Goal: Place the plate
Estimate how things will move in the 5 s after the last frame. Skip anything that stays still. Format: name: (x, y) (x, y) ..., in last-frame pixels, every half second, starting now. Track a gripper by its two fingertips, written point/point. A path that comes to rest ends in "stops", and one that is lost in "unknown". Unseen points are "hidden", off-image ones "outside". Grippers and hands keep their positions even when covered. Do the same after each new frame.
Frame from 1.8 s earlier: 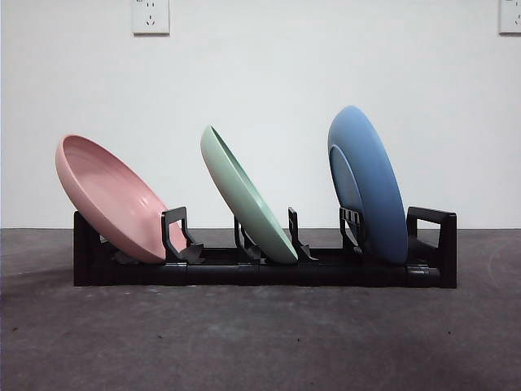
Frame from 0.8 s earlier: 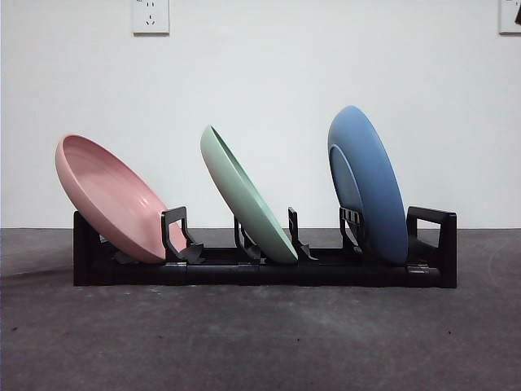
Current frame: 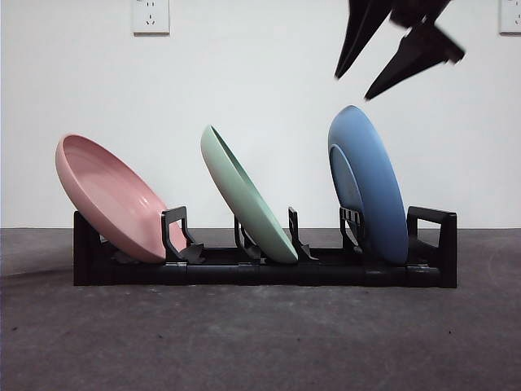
blue plate: (368, 184) (361, 180) (376, 56) (426, 23) (415, 134) (269, 262) (248, 320) (247, 327) stops
pink plate: (120, 199) (120, 199) (120, 199) (120, 199) (120, 199) (120, 199) (120, 199) (120, 199) (120, 199) (119, 199) (116, 187)
left gripper: outside outside outside outside outside outside outside outside (37, 99)/(75, 91) (57, 130)/(83, 129) (63, 126)/(75, 130)
right gripper: (337, 78)/(366, 99) (332, 117)/(347, 115) outside outside (406, 78)/(421, 72) (215, 261)/(226, 252) (197, 338)/(208, 327) (226, 111)/(271, 122) outside outside outside

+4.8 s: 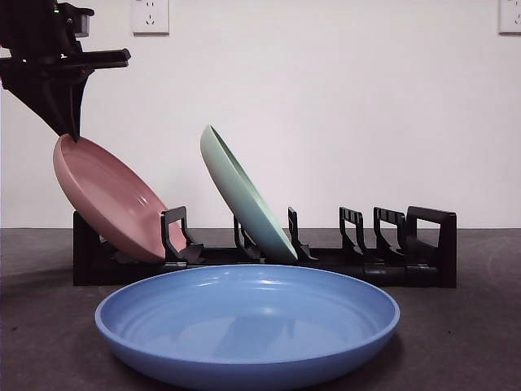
pink plate: (119, 199) (111, 167) (71, 106) (90, 32) (103, 99) (153, 247) (233, 291) (247, 308) stops
left gripper: (64, 138)/(77, 142) (60, 103)/(72, 109) (8, 39)/(25, 46) outside (0, 41)/(17, 34) (41, 190)/(57, 188) (116, 236)/(131, 230) (114, 263)/(150, 233) (43, 125)/(90, 89) outside outside

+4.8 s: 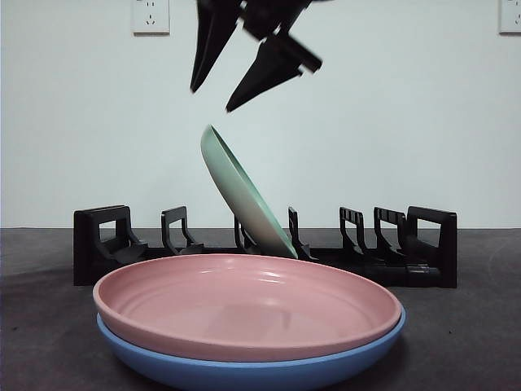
green plate: (247, 195) (248, 194) (254, 100) (293, 56) (265, 130) (250, 231) (248, 289) (248, 296) stops
right gripper: (193, 92)/(228, 111) (198, 142)/(215, 137) (207, 35)/(223, 30) outside (179, 126)/(197, 114) (176, 232)/(191, 217) (146, 310)/(177, 291) (298, 203)/(334, 189) (464, 95)/(486, 91) (478, 88)/(484, 92) (476, 86)/(483, 90)

